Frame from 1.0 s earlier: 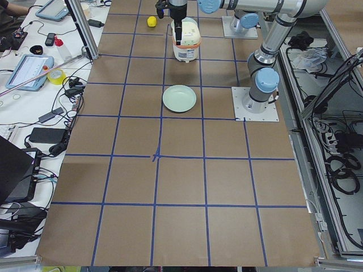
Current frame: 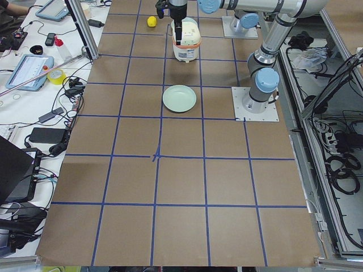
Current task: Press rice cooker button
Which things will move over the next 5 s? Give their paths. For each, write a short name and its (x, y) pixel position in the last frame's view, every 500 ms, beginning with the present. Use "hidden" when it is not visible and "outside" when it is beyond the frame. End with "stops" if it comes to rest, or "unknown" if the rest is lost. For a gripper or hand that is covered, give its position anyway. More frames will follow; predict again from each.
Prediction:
white rice cooker lid: (187, 31) (187, 31) (187, 31) (187, 31) (187, 31) (187, 30) (187, 29) (188, 28) (191, 26) stops

